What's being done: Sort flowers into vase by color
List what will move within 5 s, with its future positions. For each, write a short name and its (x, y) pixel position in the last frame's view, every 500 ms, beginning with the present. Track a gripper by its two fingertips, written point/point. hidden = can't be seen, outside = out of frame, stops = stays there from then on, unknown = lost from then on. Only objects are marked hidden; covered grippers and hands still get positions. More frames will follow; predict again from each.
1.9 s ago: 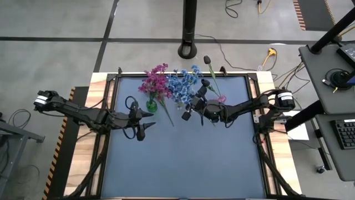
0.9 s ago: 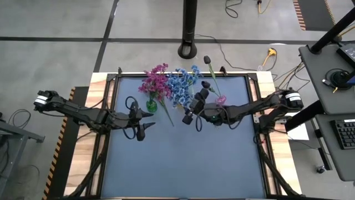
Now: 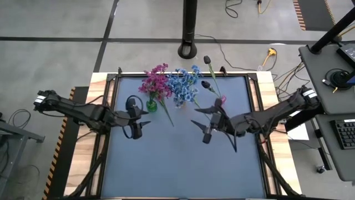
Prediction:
black tulip: (195, 103) (195, 103) (195, 103) (195, 103) (194, 105) (198, 116) (205, 129) (205, 129) (205, 129) (205, 129) (206, 121)
robot's right gripper: (192, 119)/(195, 110) (204, 125)/(208, 117) (203, 121)/(208, 115) (201, 115)/(205, 110) (203, 118)/(205, 116) (210, 127)/(210, 127) (217, 139)/(217, 139) (208, 135)/(211, 130) (201, 129)/(204, 124) (203, 127)/(203, 127) (203, 126)/(203, 125)

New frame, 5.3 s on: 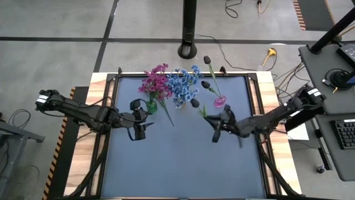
black tulip: (206, 116) (228, 87) (233, 73) (234, 70) (232, 69) (231, 69) (228, 71) (226, 73) (225, 75) (228, 75) (233, 77)
robot's right gripper: (204, 117)/(204, 117) (224, 90)/(225, 90) (231, 72)/(231, 71) (232, 71)/(232, 70) (231, 69)/(231, 69) (229, 69)/(229, 69) (226, 71)/(226, 70) (225, 72)/(227, 72) (222, 76)/(226, 74) (222, 79)/(229, 76) (219, 80)/(226, 77)

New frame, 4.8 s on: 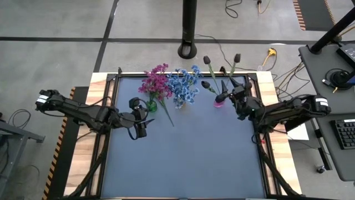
black tulip: (231, 75) (237, 79) (244, 83) (250, 87) (250, 87) (250, 87) (250, 87) (249, 85) (247, 82) (244, 80) (241, 79)
robot's right gripper: (222, 80)/(229, 77) (214, 81)/(221, 77) (222, 82)/(230, 79) (236, 94)/(243, 94) (236, 96)/(242, 99) (237, 95)/(241, 98) (235, 90)/(239, 94) (236, 86)/(240, 89) (238, 87)/(239, 88) (233, 85)/(233, 85) (229, 85)/(229, 85)

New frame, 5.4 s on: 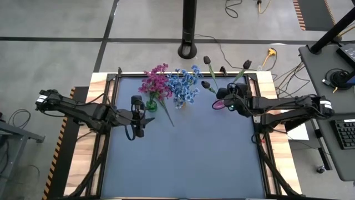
black tulip: (238, 78) (238, 79) (233, 81) (235, 83) (236, 84) (239, 86) stops
robot's left gripper: (154, 109)/(154, 117) (154, 109)/(154, 117) (154, 110)/(154, 117) (154, 110)/(154, 117) (153, 110)/(154, 118) (153, 110)/(153, 118) (153, 110)/(153, 118) (152, 110)/(153, 118) (143, 124)/(143, 131) (151, 141)/(151, 149) (154, 142)/(154, 149)
robot's right gripper: (228, 85)/(228, 85) (228, 86)/(228, 86) (224, 88)/(224, 88) (222, 89)/(224, 89) (219, 91)/(225, 91) (218, 94)/(225, 94) (219, 97)/(227, 98) (221, 109)/(228, 109) (219, 126)/(225, 123) (200, 137)/(202, 129) (183, 136)/(186, 128)

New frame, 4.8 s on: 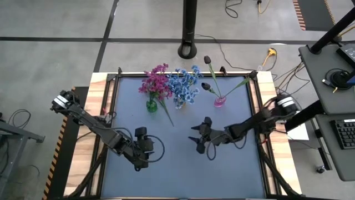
magenta flower sprig: (159, 100) (159, 100) (159, 100) (159, 100) (155, 100) (154, 102) (159, 103) (168, 111) (176, 123) (179, 129) (180, 129)
green vase with magenta flowers: (155, 89) (155, 89) (155, 89) (155, 89) (155, 89) (151, 92) (149, 94) stops
robot's left gripper: (153, 143)/(153, 151) (154, 138)/(155, 146) (153, 137)/(154, 144) (152, 136)/(153, 143) (152, 135)/(154, 143) (152, 135)/(153, 142) (152, 135)/(153, 143) (152, 139)/(153, 146) stops
robot's right gripper: (189, 137)/(191, 129) (175, 133)/(179, 126) (168, 127)/(172, 120) (169, 121)/(173, 117) (171, 121)/(172, 119) (175, 120)/(175, 120) (182, 120)/(182, 120) (193, 126)/(193, 126) (207, 138)/(207, 138) (208, 143)/(209, 140) (234, 127)/(237, 123)

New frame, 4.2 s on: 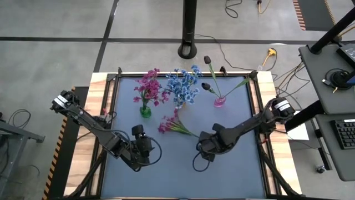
magenta flower sprig: (179, 128) (179, 129) (180, 130) (180, 130) (180, 130) (180, 130) (180, 132) (181, 136) (178, 147) (172, 154) (168, 156)
robot's left gripper: (153, 139)/(154, 147) (153, 138)/(155, 146) (155, 140)/(156, 147) (160, 144)/(162, 152) (164, 143)/(167, 151) (165, 144)/(168, 152) (167, 144)/(170, 152) (162, 150)/(165, 158) (168, 150)/(172, 159) (179, 148)/(182, 160) (180, 150)/(182, 160)
robot's right gripper: (209, 142)/(209, 142) (214, 142)/(216, 137) (236, 121)/(239, 118) (210, 139)/(211, 135) (194, 141)/(196, 134) (192, 138)/(195, 132) (193, 136)/(193, 136) (198, 140)/(198, 140) (196, 146)/(196, 146) (185, 155)/(185, 155) (182, 153)/(182, 153)

